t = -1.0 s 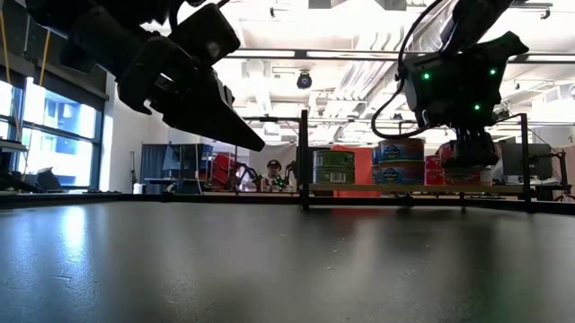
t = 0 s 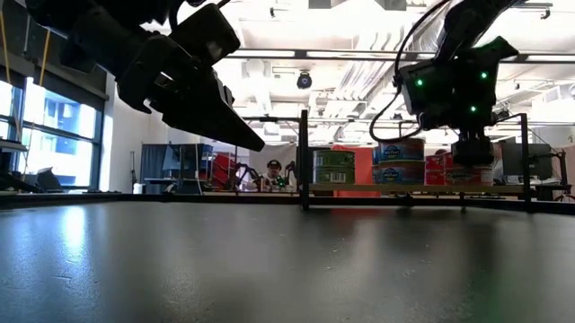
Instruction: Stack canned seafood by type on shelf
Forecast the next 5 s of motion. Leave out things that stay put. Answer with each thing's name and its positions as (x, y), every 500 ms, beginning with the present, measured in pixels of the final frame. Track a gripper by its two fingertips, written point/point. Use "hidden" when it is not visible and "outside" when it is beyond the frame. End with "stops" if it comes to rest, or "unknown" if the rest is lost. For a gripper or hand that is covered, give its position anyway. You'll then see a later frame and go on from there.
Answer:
left gripper: (261, 148)/(258, 148) (258, 138)/(255, 144) (249, 84)/(228, 106) (229, 26)/(180, 57) (191, 41)/(148, 73) (149, 53)/(119, 96) (134, 71)/(114, 110) (132, 80)/(114, 113) (130, 74)/(113, 111) (128, 62)/(113, 104) (129, 63)/(114, 98)
right gripper: (474, 162)/(466, 160) (445, 150)/(445, 152) (428, 120)/(437, 131) (460, 70)/(469, 110) (479, 73)/(482, 123) (482, 92)/(484, 133) (484, 99)/(486, 137) (482, 92)/(485, 132) (473, 65)/(483, 117) (456, 74)/(481, 118) (454, 76)/(478, 113)

